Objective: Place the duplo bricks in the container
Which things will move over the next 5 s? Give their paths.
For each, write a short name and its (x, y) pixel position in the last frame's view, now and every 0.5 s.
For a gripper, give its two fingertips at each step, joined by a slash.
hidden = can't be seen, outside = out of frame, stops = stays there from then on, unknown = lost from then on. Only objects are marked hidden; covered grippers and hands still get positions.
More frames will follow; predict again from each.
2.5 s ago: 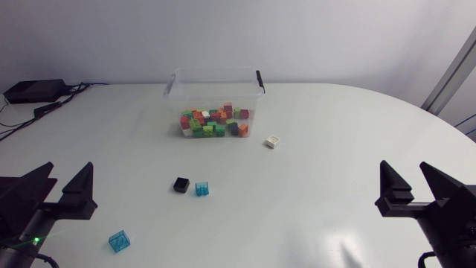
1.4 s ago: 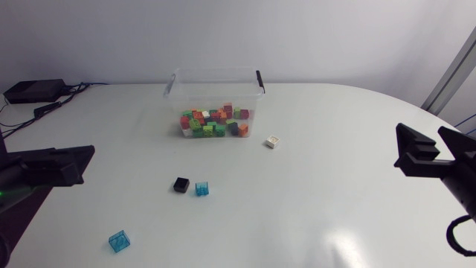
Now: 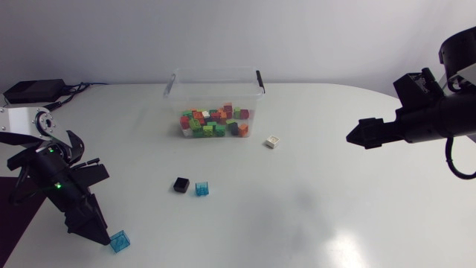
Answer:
translucent blue duplo brick: (119, 241) (119, 241) (119, 241) (119, 240) (128, 183) (142, 123) (150, 87) (170, 69) (192, 109) (204, 121) (206, 124)
white duplo brick: (272, 141) (272, 141) (272, 141) (272, 141) (272, 141) (272, 141) (272, 141) (283, 124) (271, 91) (253, 57) (246, 80)
robot's left gripper: (107, 231)/(108, 246) (119, 231)/(120, 244) (123, 240)/(124, 249) (122, 242)/(122, 248) (128, 192)/(130, 198) (143, 124)/(148, 127) (150, 90)/(156, 92) (168, 72)/(174, 73) (175, 66)/(192, 68) (148, 59)/(171, 72) (154, 127)/(164, 154)
robot's right gripper: (343, 143)/(374, 139) (339, 139)/(370, 134) (311, 142)/(337, 134) (288, 129)/(310, 122) (272, 143)/(289, 132) (270, 151)/(284, 139) (268, 146)/(276, 138) (279, 128)/(285, 124) (266, 94)/(273, 89) (247, 51)/(256, 47) (229, 58)/(238, 55)

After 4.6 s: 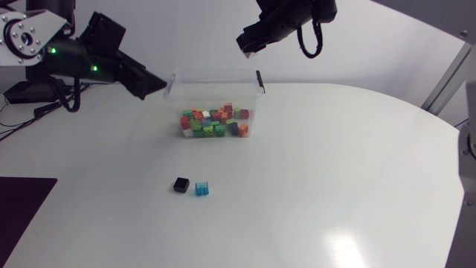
white duplo brick: (250, 51) (245, 87) (239, 124) hidden hidden hidden hidden hidden hidden hidden (239, 124)
black duplo brick: (181, 185) (181, 185) (181, 185) (181, 184) (181, 183) (174, 160) (165, 124) (161, 90) (167, 66) (186, 56) (199, 99)
translucent blue duplo brick: (202, 188) (202, 188) (202, 188) (202, 188) (202, 188) (202, 188) (201, 189) (201, 189) (207, 177) (225, 147) (231, 91)
robot's left gripper: (147, 73)/(169, 89) (155, 135)/(163, 163) (168, 156)/(165, 187) (182, 171)/(175, 199) (185, 179)/(181, 194) (173, 169)/(171, 178) (164, 122)/(165, 131) (158, 86)/(161, 95) (161, 64)/(167, 71) (185, 56)/(192, 61) (182, 57)/(203, 67)
robot's right gripper: (243, 54)/(252, 50) (225, 53)/(233, 49) (218, 67)/(242, 58) (222, 103)/(246, 86) (215, 167)/(230, 138) (207, 208)/(213, 176) (200, 206)/(203, 177) (203, 200)/(203, 179) (207, 198)/(207, 190) (223, 162)/(224, 155) (235, 110)/(238, 104)

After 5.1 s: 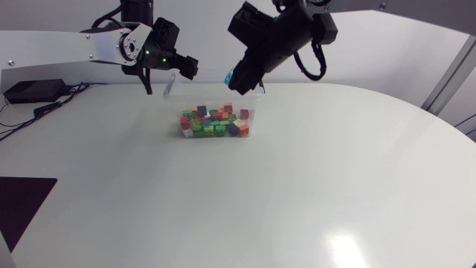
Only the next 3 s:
translucent blue duplo brick: (232, 78) (230, 87) (228, 96) (245, 118) stops
robot's left gripper: (175, 59)/(198, 70) (131, 56)/(162, 68) (115, 72)/(149, 85) (75, 85)/(114, 100) (42, 96)/(90, 113) (29, 117)/(78, 133) (32, 139)/(82, 152)
robot's right gripper: (230, 91)/(234, 86) (218, 61)/(224, 57) (218, 74)/(234, 66) (247, 38)/(277, 27) (336, 55)/(377, 43) (400, 84)/(454, 74) (405, 133)/(460, 125)

